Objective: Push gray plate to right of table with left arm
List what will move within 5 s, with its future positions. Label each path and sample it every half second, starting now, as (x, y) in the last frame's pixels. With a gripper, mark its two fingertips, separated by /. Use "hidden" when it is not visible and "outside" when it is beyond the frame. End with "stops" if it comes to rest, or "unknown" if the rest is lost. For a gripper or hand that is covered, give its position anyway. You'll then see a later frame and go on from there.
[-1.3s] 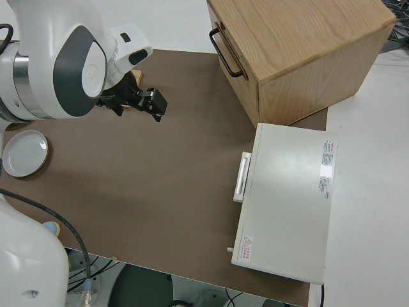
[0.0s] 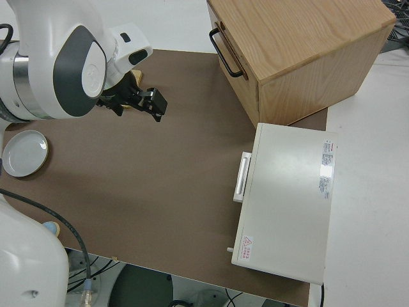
gray plate: (25, 153) (25, 153) (25, 153) (25, 153) (25, 153) (25, 153) (25, 153) (25, 153) (29, 155) (40, 157) (50, 160)
left gripper: outside outside outside outside outside (6, 144)/(0, 147) (8, 148)/(3, 150) (9, 152)/(6, 154) (14, 155)/(12, 156) (23, 157)/(21, 159) (33, 160)/(31, 161)

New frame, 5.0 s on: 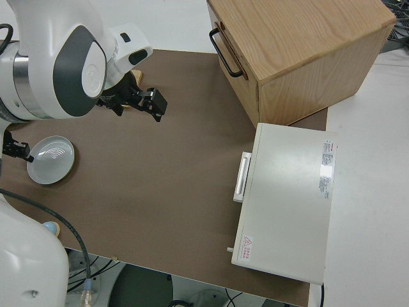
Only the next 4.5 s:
gray plate: (50, 160) (74, 166) (97, 172) (119, 178) (130, 181) stops
left gripper: (33, 160)/(31, 161) (55, 167)/(53, 168) (78, 174)/(76, 176) (100, 180)/(98, 182) (112, 183)/(105, 185) (115, 182)/(101, 186) outside outside outside outside

